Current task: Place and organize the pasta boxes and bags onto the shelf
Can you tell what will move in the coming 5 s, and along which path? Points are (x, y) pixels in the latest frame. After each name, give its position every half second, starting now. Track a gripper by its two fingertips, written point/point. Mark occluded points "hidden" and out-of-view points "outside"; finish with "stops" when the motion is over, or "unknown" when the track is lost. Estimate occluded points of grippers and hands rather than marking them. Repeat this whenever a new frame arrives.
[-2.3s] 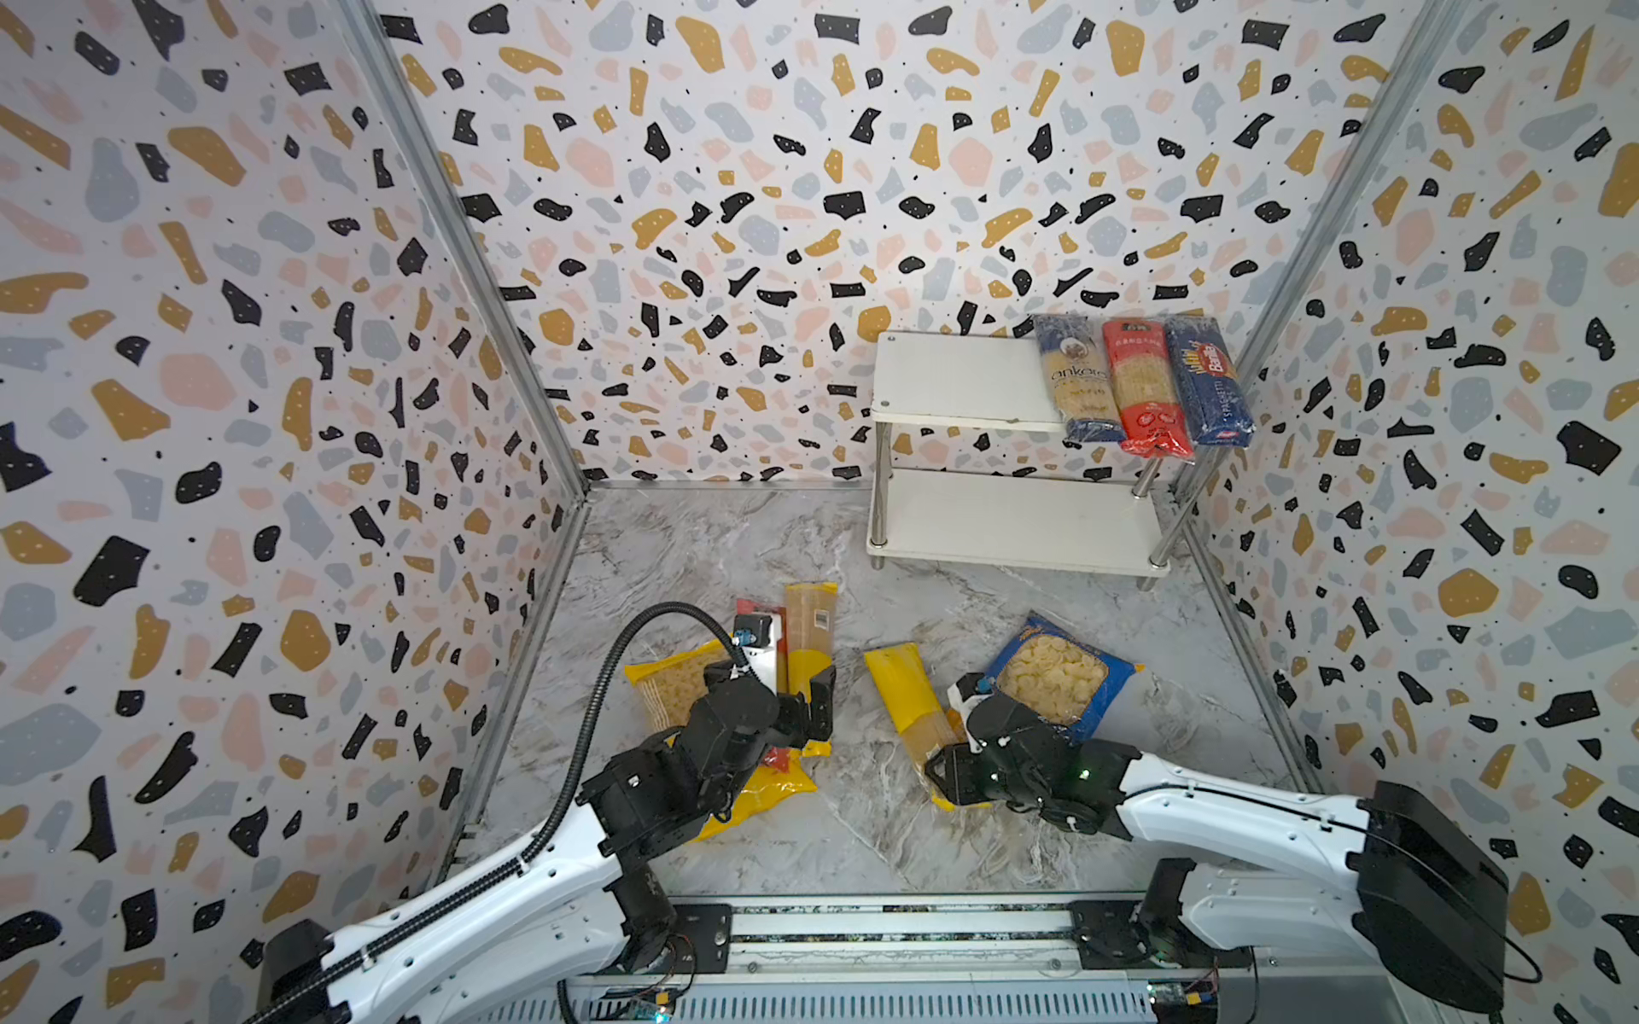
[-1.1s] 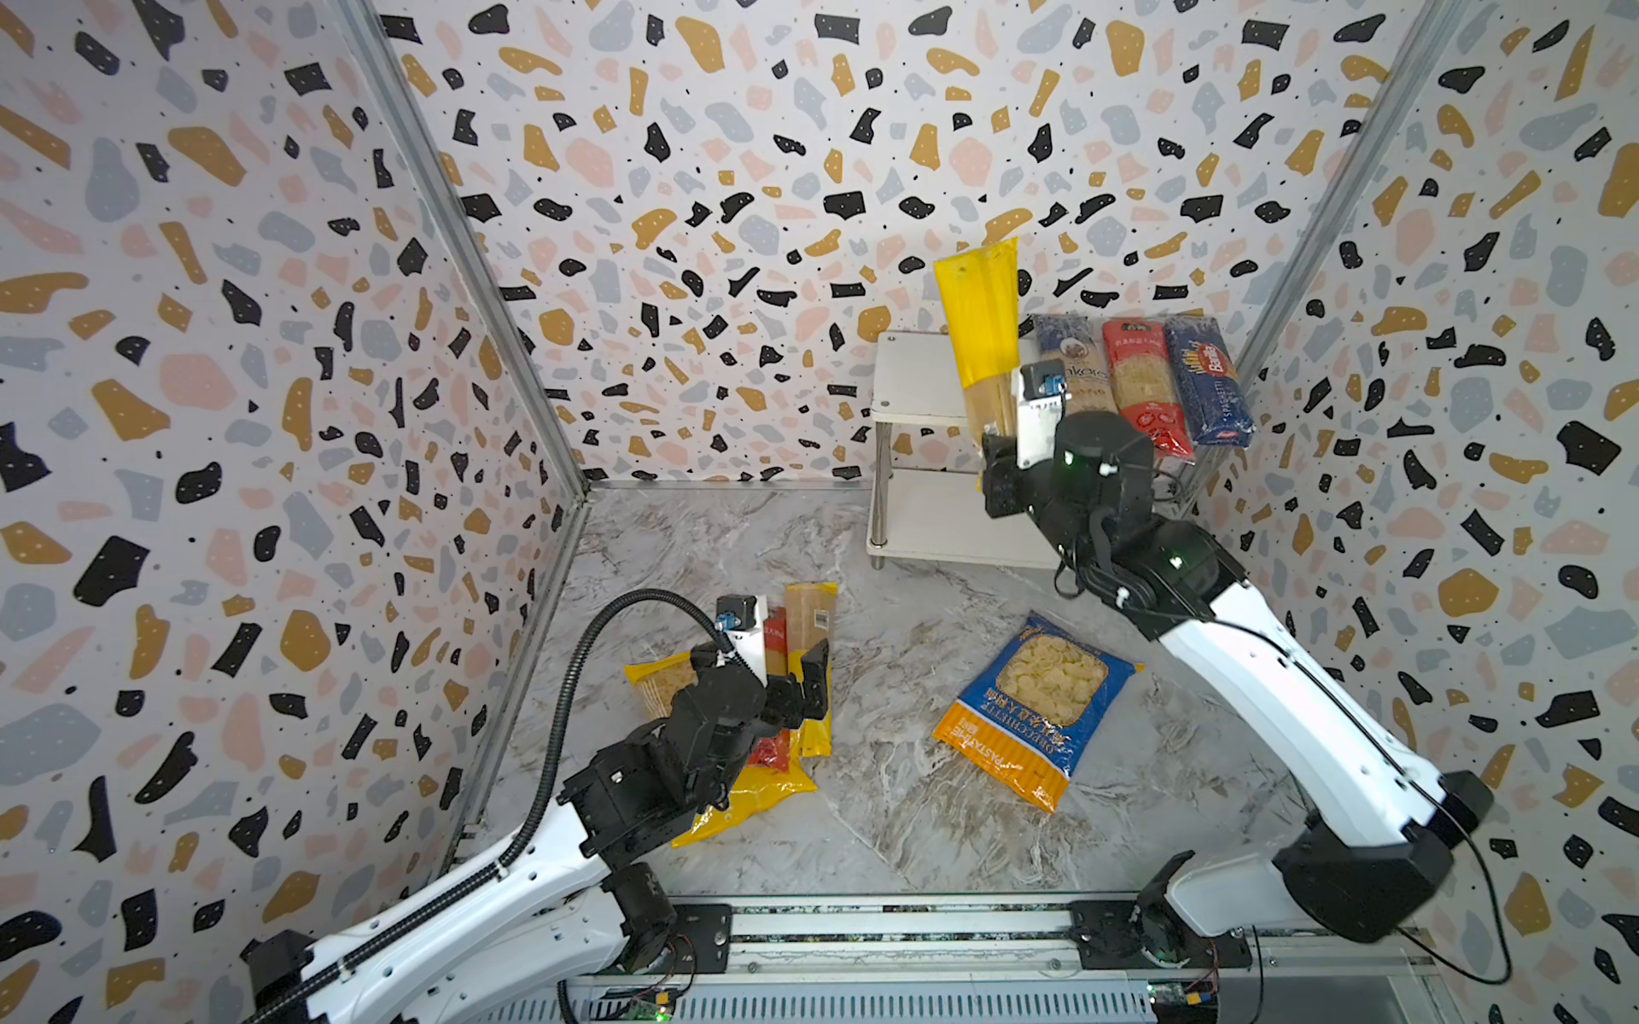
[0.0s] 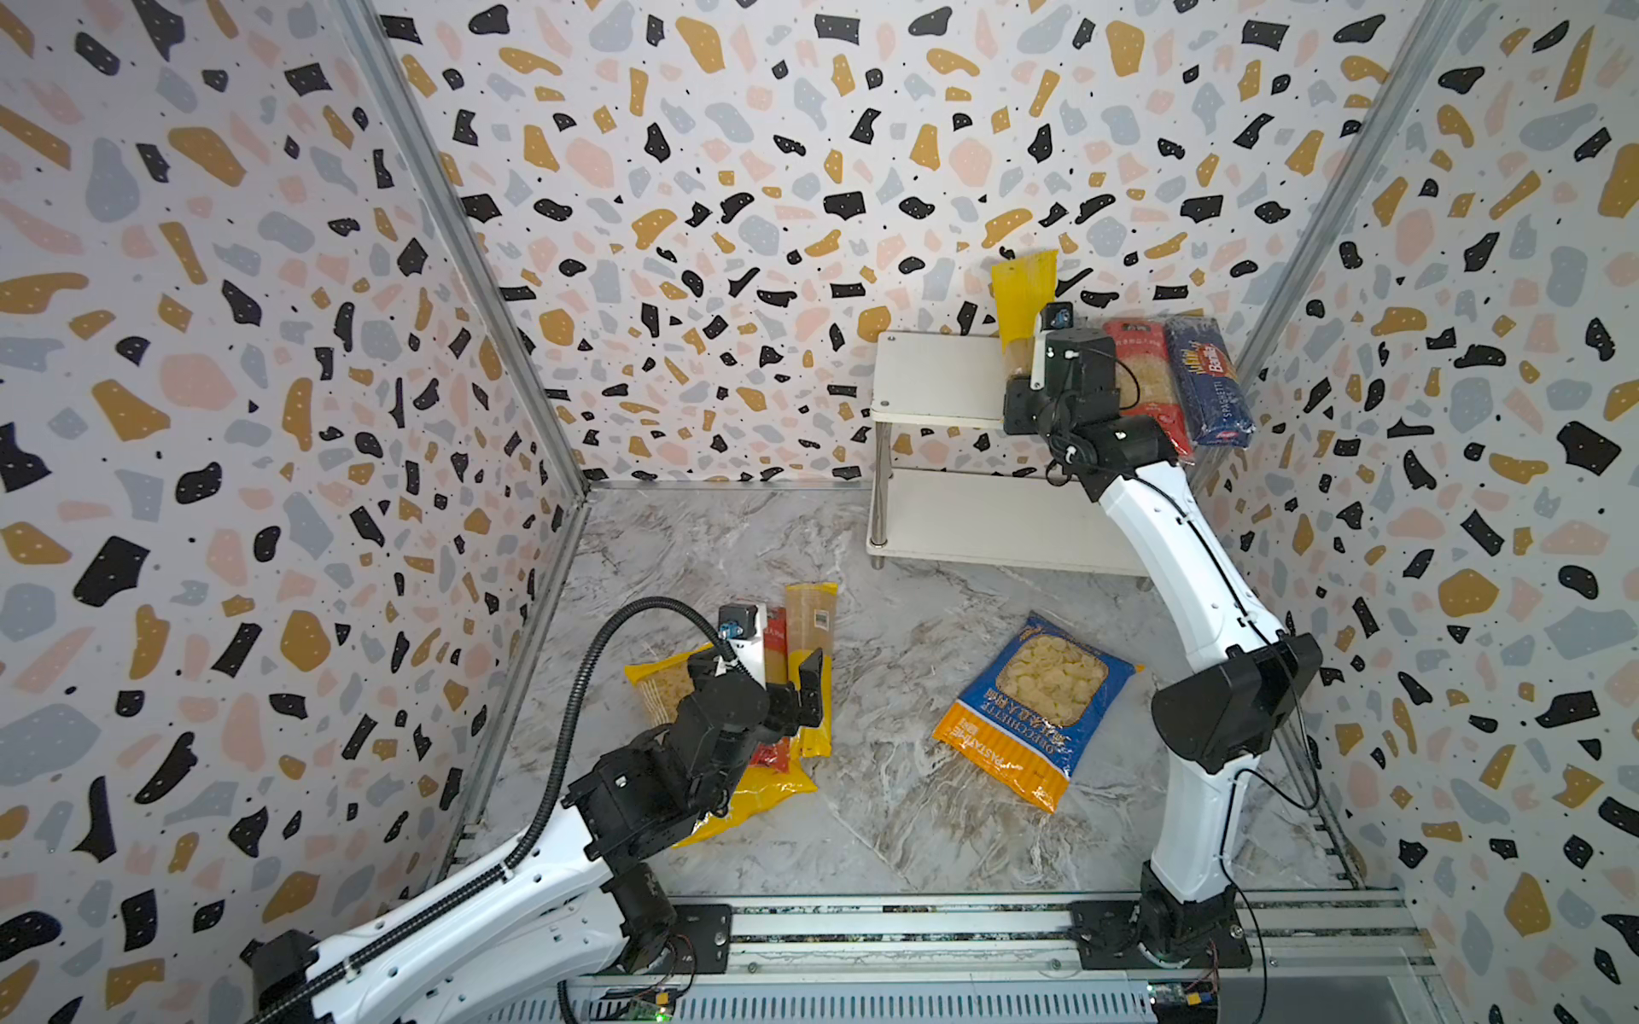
yellow-topped spaghetti bag: (1024, 333) (1024, 374) stops
yellow and clear spaghetti bag: (809, 666) (809, 666) (809, 666) (809, 666) (809, 666) (821, 666) (834, 658) (838, 660) (858, 664) (894, 592) (928, 401)
robot's left gripper: (744, 644)/(820, 653) (739, 642)/(815, 650) (729, 657)/(806, 658) (708, 663)/(786, 660) stops
robot's right gripper: (1013, 385)/(1043, 384) (1022, 352)/(1078, 352) (951, 512)/(1028, 495) (896, 682)/(955, 668) (804, 699)/(858, 685) (808, 704)/(864, 683) (843, 724)/(898, 699) (856, 708)/(870, 702) (882, 735)/(895, 729) (917, 678)/(931, 672) (949, 485)/(968, 479)

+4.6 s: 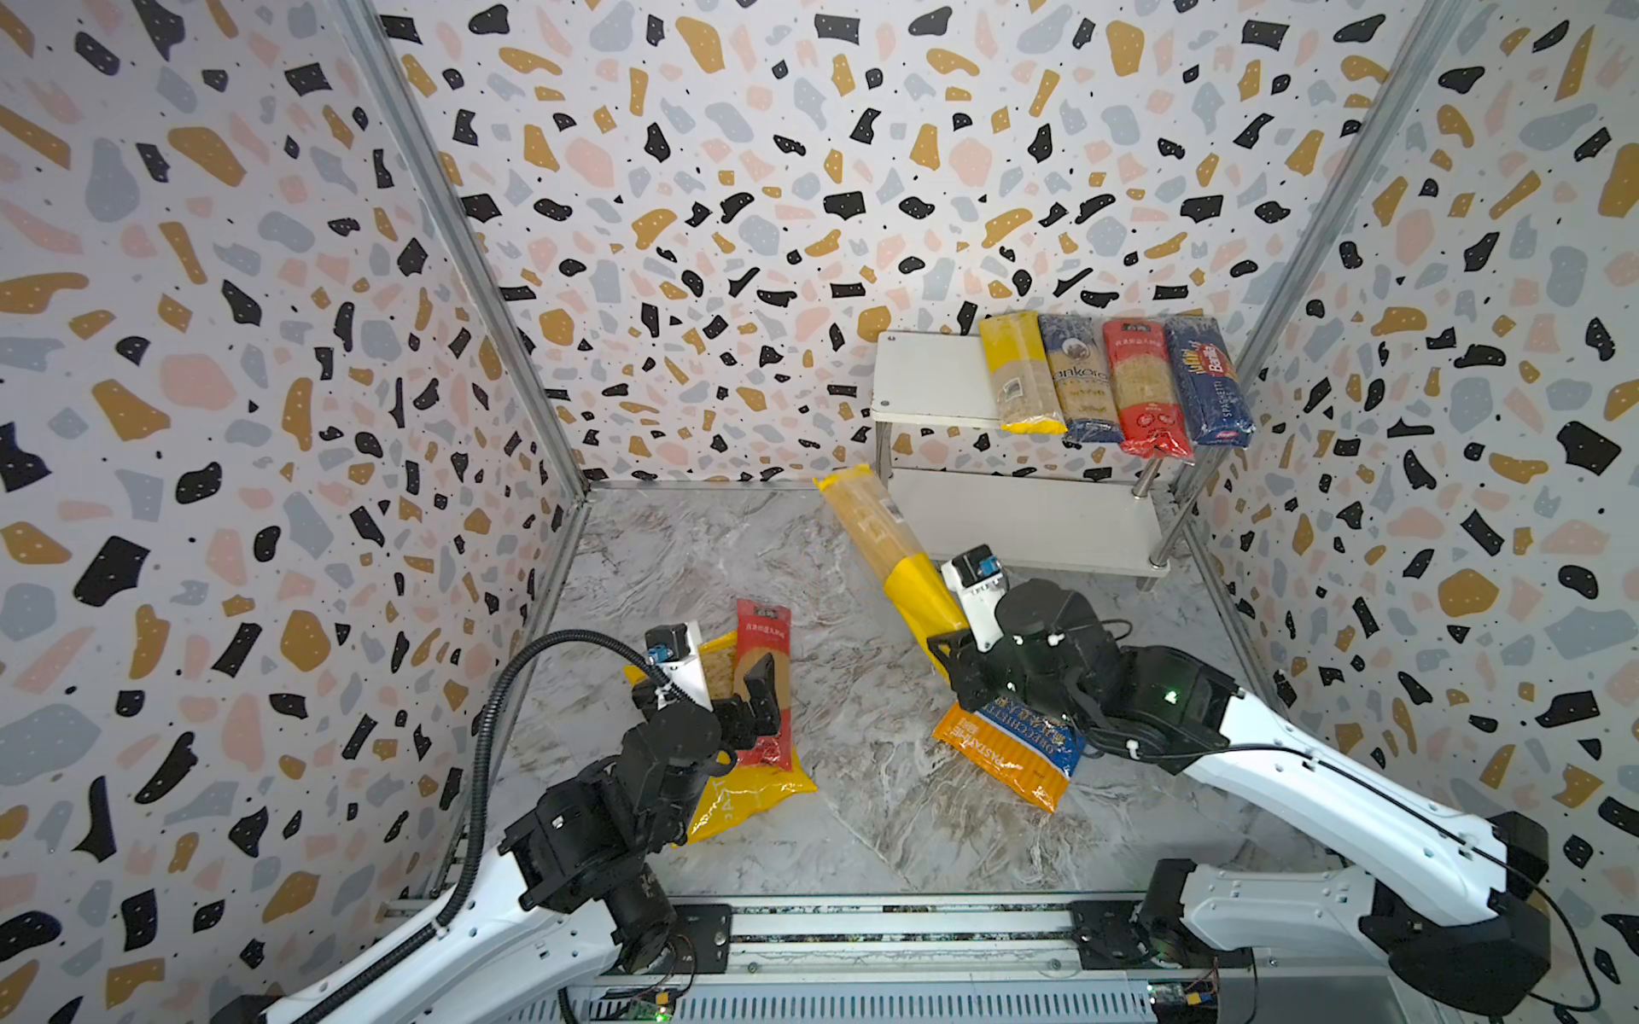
yellow and clear spaghetti bag: (904, 573) (937, 338) (976, 328) (963, 371) stops
robot's left gripper: (695, 664)/(772, 659) (699, 660)/(775, 655) (699, 659)/(776, 654) (698, 659)/(775, 654) (701, 672)/(775, 664) (706, 706)/(778, 695) (724, 727)/(795, 722) (740, 727)/(808, 729) (749, 725)/(791, 727) (774, 718)/(789, 720) (804, 709)/(816, 710)
robot's right gripper: (930, 641)/(945, 633) (950, 432)/(969, 428) (972, 393)/(988, 393) (970, 349)/(1022, 353) (941, 451)/(999, 443) (939, 638)/(1007, 621) (961, 653)/(1027, 641) (977, 670)/(1042, 658) (979, 670)/(1045, 658) (976, 692)/(1041, 678) (972, 695)/(1036, 682)

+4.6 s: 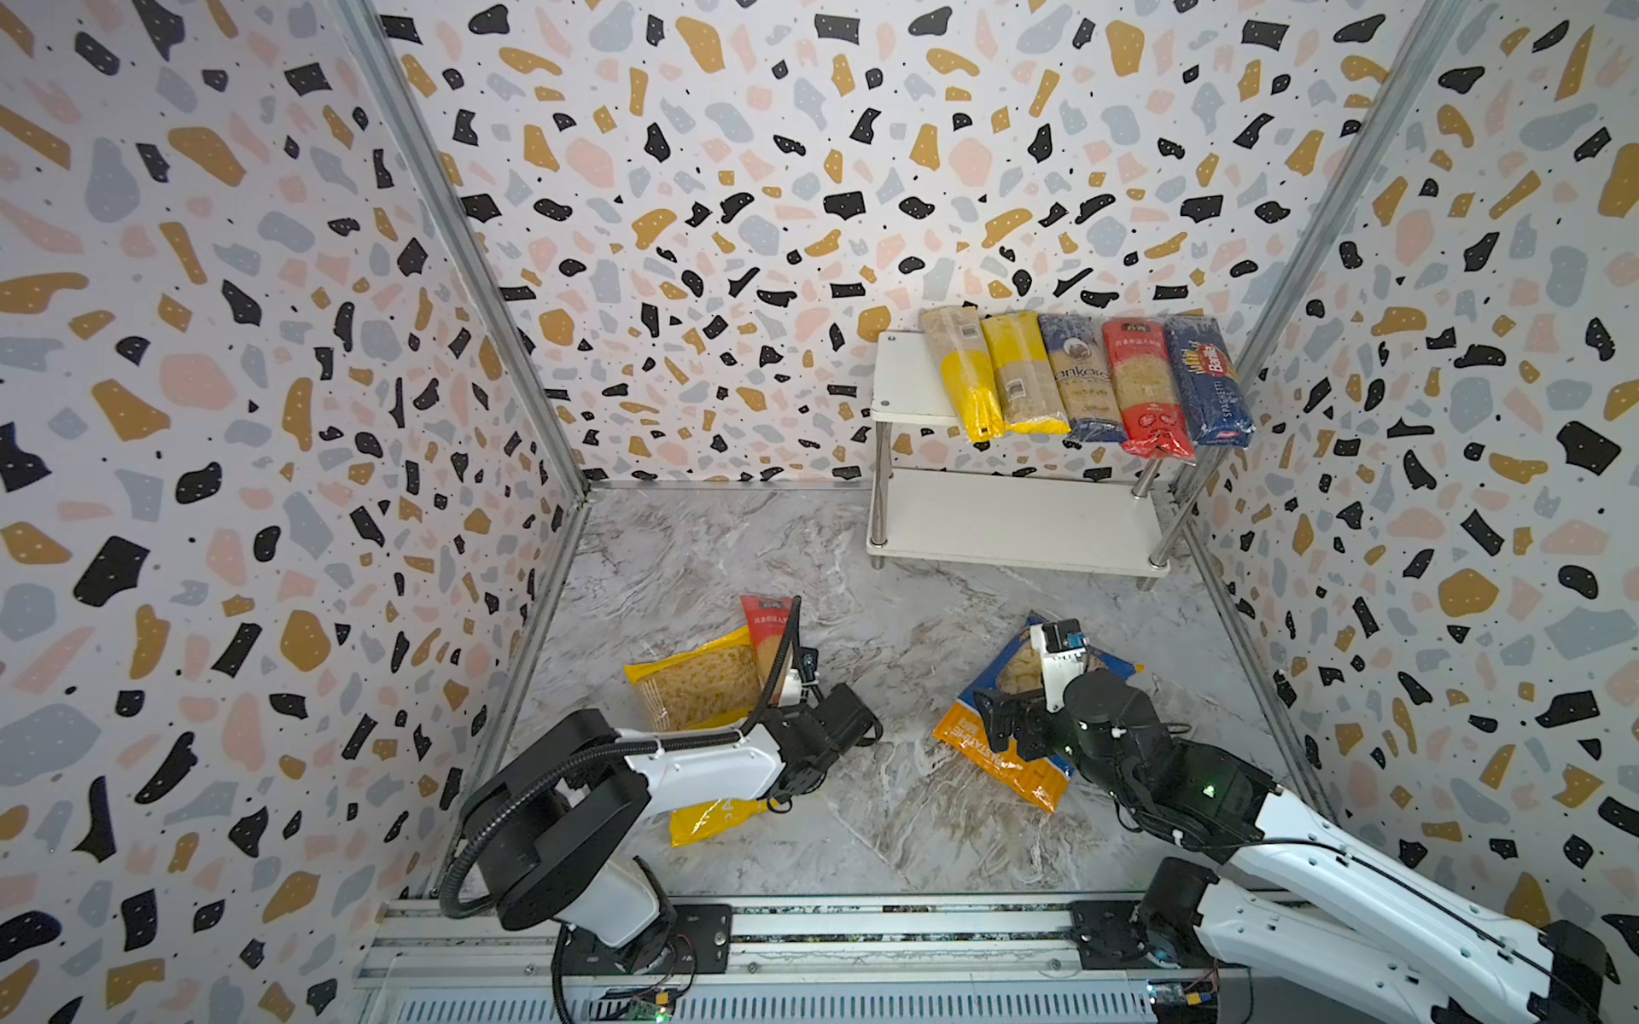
red spaghetti bag: (776, 678) (786, 679) (797, 680) (800, 672) (801, 601) (798, 480) (883, 378) (902, 355) (903, 352) (907, 361) (912, 374)
robot's left gripper: (779, 716)/(792, 718) (808, 708)/(819, 709) (808, 710)/(819, 712) (793, 713)/(803, 715) (791, 665)/(802, 667) (785, 540)/(798, 542) (881, 426)/(894, 427) (925, 413)/(937, 414) (909, 400)/(919, 399) (920, 388)/(934, 387) (907, 351)/(958, 345)
robot's right gripper: (976, 692)/(1040, 678) (972, 694)/(1036, 681) (962, 687)/(1027, 676) (951, 687)/(1015, 675) (953, 683)/(1017, 671) (957, 675)/(1021, 663) (968, 670)/(1032, 659) (991, 672)/(1057, 664) (994, 671)/(1061, 665) (1001, 669)/(1068, 666) (1012, 671)/(1079, 671)

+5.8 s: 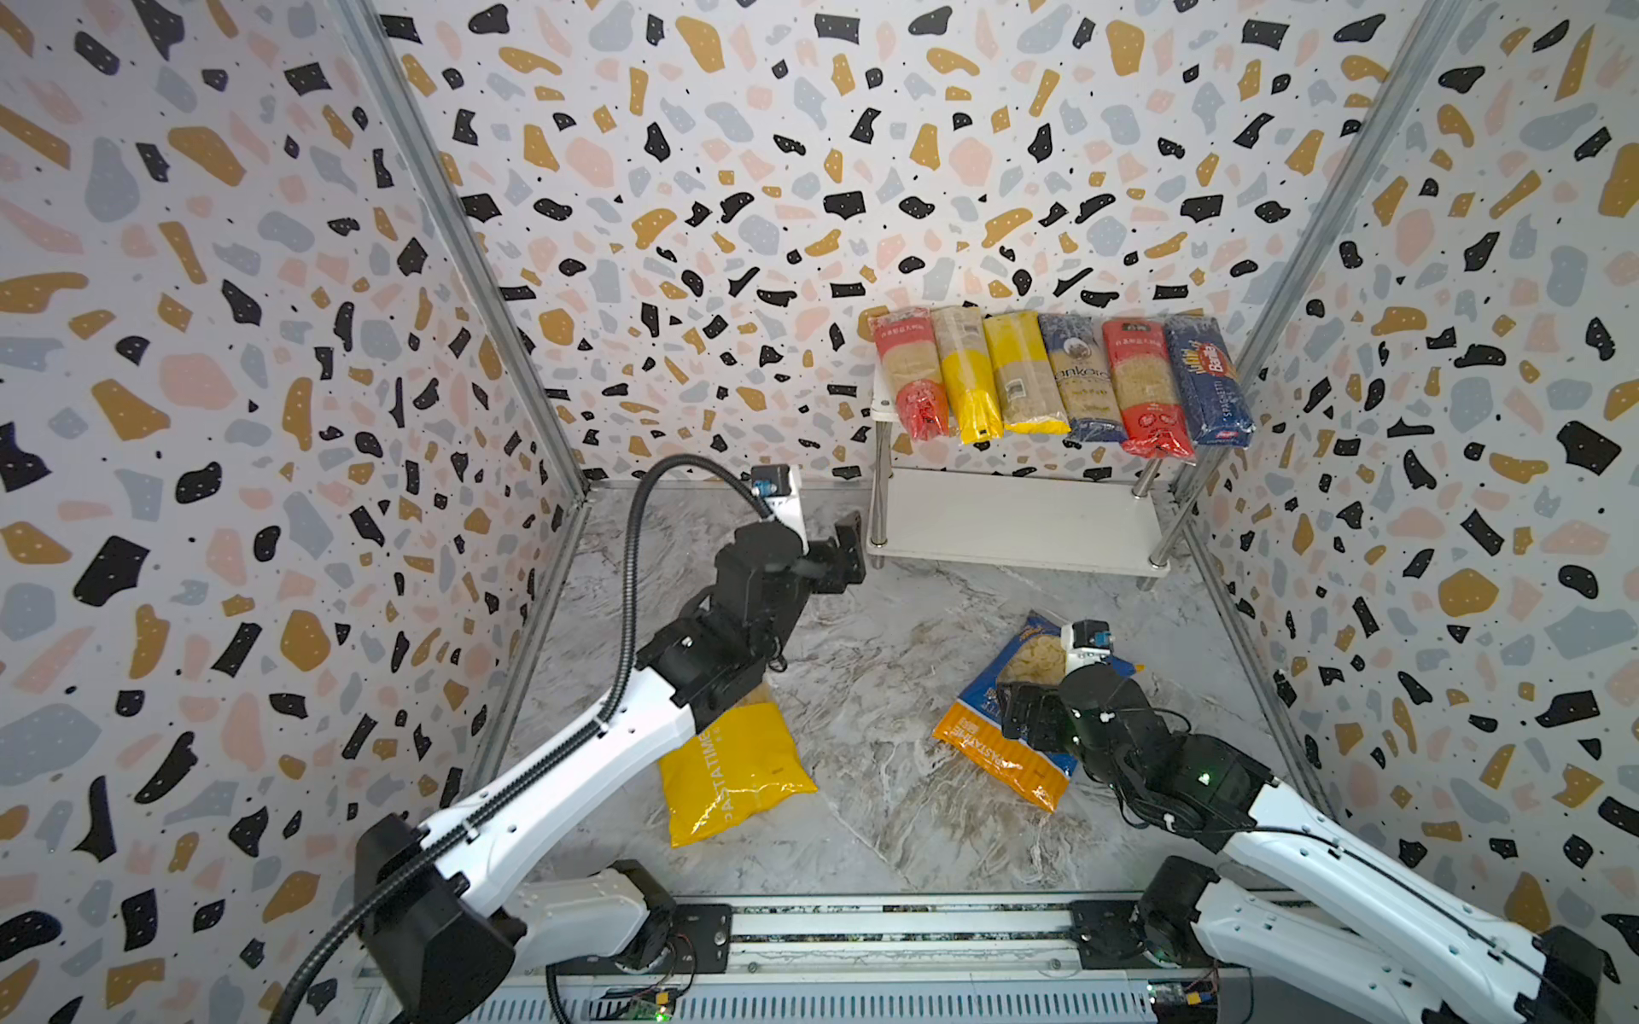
blue and orange pasta bag: (1035, 709) (1035, 709) (1035, 709) (1035, 709) (1029, 705) (1023, 694) (1016, 677) (1003, 677) (992, 684) stops
robot's left gripper: (791, 518)/(860, 516) (809, 626)/(869, 630) (876, 647)/(931, 656) (904, 651)/(953, 660) (943, 666)/(982, 676) (968, 684)/(999, 693) (974, 686)/(1002, 694) (963, 693)/(992, 703) (931, 700)/(967, 713) (888, 691)/(928, 704) (861, 672)/(904, 684)
robot's right gripper: (1001, 687)/(1067, 694) (1045, 699)/(1098, 731) (1053, 713)/(1100, 752) (1047, 707)/(1089, 744) (1031, 691)/(1069, 721) (1022, 683)/(1059, 711) (998, 663)/(1035, 686) (996, 669)/(1013, 680) (992, 682)/(997, 685) (986, 692)/(991, 695) (993, 676)/(997, 679)

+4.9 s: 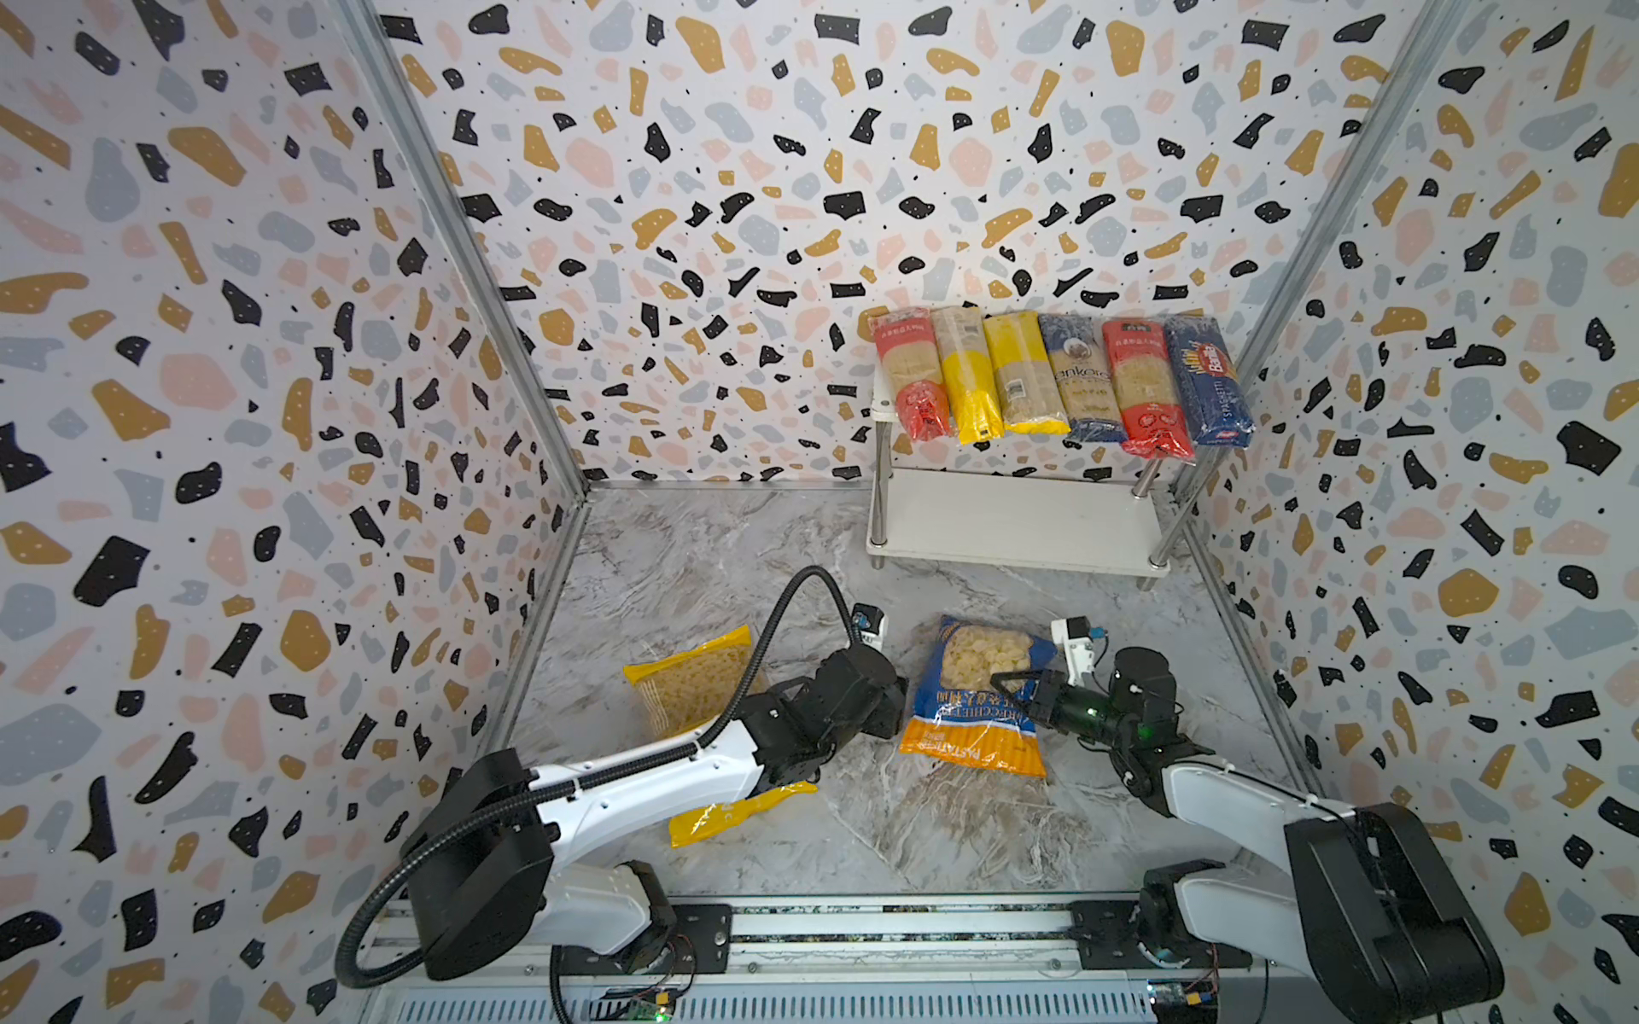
blue and orange pasta bag: (981, 694) (1001, 666) (1040, 589) (1062, 540) (1074, 516) stops
robot's left gripper: (864, 673)/(907, 684) (843, 664)/(894, 676) (793, 649)/(866, 661) (764, 654)/(840, 666) (739, 655)/(816, 664) (739, 652)/(817, 663) (738, 652)/(816, 663) (733, 651)/(812, 661) (719, 658)/(798, 665) (725, 659)/(804, 667) (699, 671)/(777, 664)
robot's right gripper: (992, 679)/(995, 682) (1013, 647)/(1018, 650) (1047, 570)/(1052, 575) (1075, 523)/(1081, 529) (1085, 496)/(1091, 503) (1076, 514)/(1080, 521) (1076, 493)/(1091, 519) (1061, 493)/(1080, 526) (1055, 504)/(1065, 520) (1066, 528)/(1080, 554) (1044, 541)/(1065, 569)

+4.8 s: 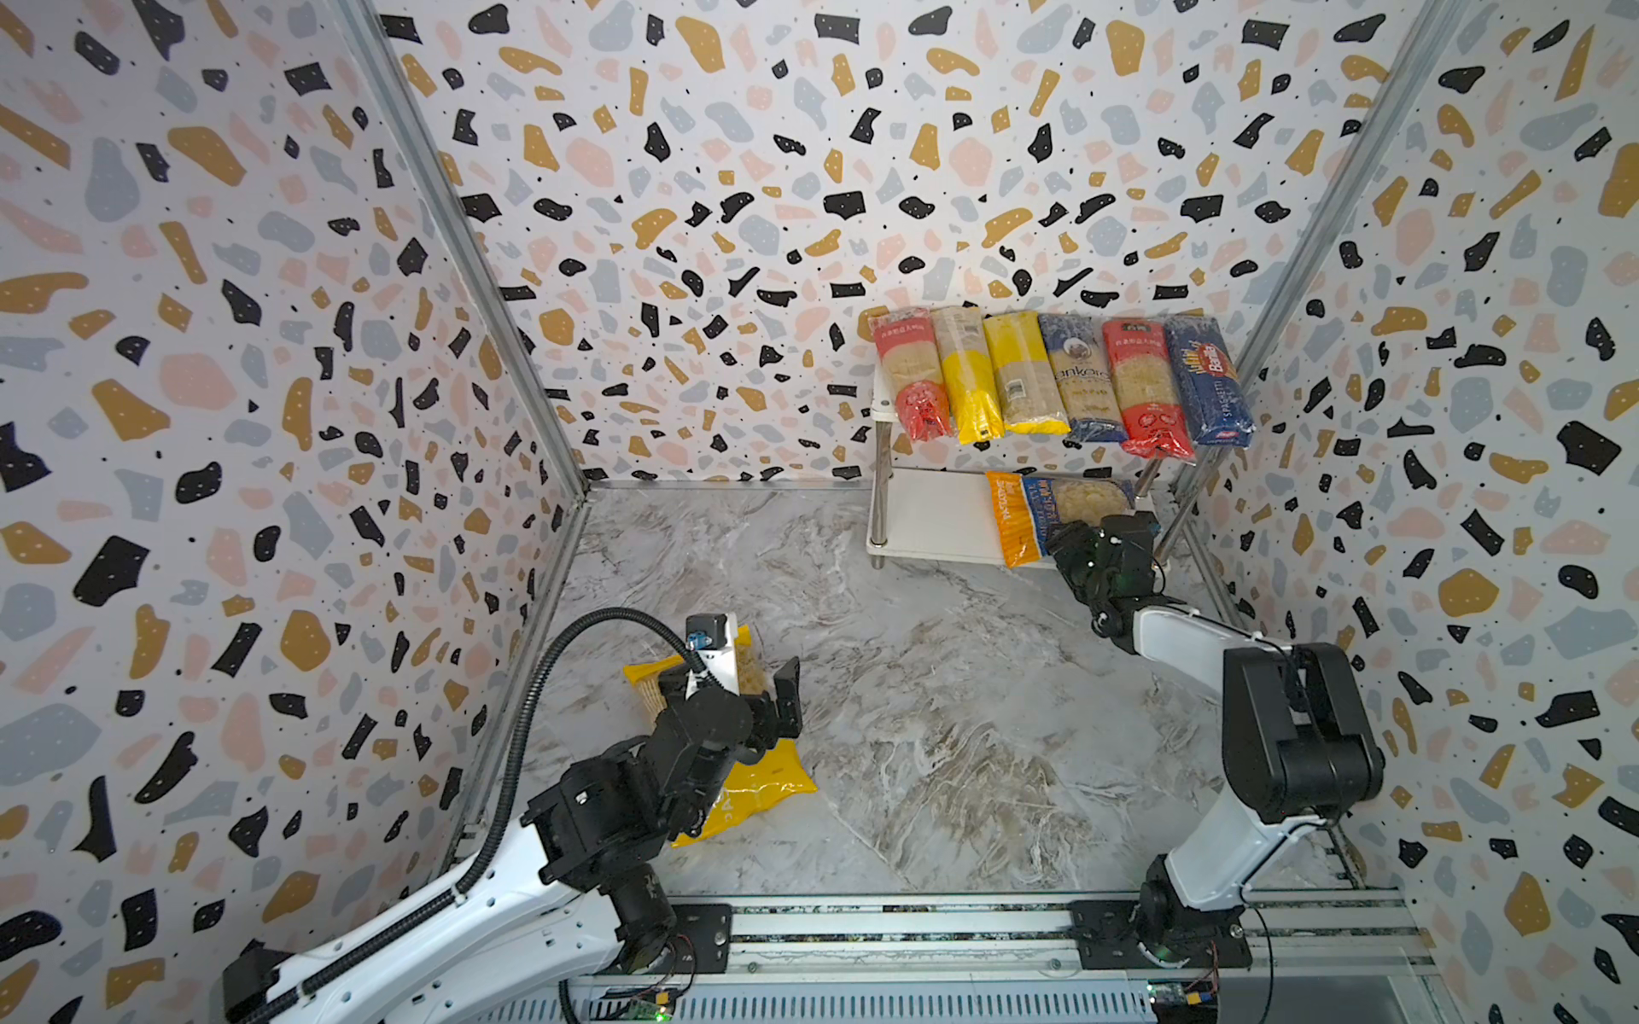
wide yellow pasta bag: (720, 735) (720, 735) (720, 735) (725, 732) (738, 726) (750, 720) (786, 709) (828, 707) (870, 704) stops
robot's left gripper: (718, 659)/(797, 663) (681, 705)/(754, 683) (669, 744)/(729, 703) (637, 741)/(692, 692) (656, 737)/(711, 693) (678, 726)/(730, 684) (736, 704)/(791, 673) (820, 687)/(874, 666) (803, 663)/(863, 644) (763, 702)/(821, 686) (784, 712)/(826, 701)
robot's right gripper: (1053, 527)/(1071, 556) (991, 596)/(1023, 617) (969, 641)/(1009, 647) (972, 667)/(1014, 670) (966, 671)/(1008, 674) (966, 669)/(1008, 673) (959, 674)/(1002, 677) (962, 679)/(1006, 683) (946, 708)/(992, 715) (915, 704)/(952, 709) (900, 701)/(936, 705)

